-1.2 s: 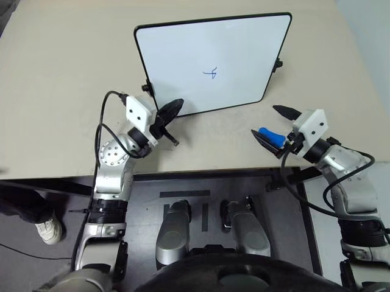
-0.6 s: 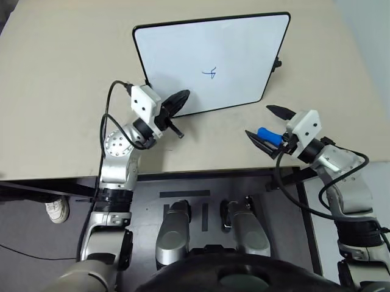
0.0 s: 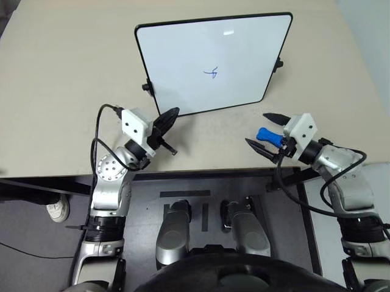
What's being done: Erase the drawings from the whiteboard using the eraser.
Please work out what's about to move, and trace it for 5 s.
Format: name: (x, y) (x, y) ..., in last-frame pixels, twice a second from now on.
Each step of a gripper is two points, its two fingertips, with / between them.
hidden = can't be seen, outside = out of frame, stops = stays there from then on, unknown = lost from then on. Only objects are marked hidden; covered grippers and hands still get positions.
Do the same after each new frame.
blue bone-shaped eraser: (271, 137) (272, 134) (272, 133) (253, 117) (223, 88) (215, 82) (216, 73) (209, 67) (202, 68) (229, 81) (258, 128)
right gripper: (245, 139)/(263, 114) (252, 148)/(268, 126) (258, 144)/(269, 130) (248, 121)/(251, 116) (220, 94)/(223, 89) (212, 88)/(215, 83) (212, 79)/(215, 75) (206, 74)/(208, 69) (198, 74)/(200, 70) (225, 86)/(228, 82) (254, 133)/(257, 128)

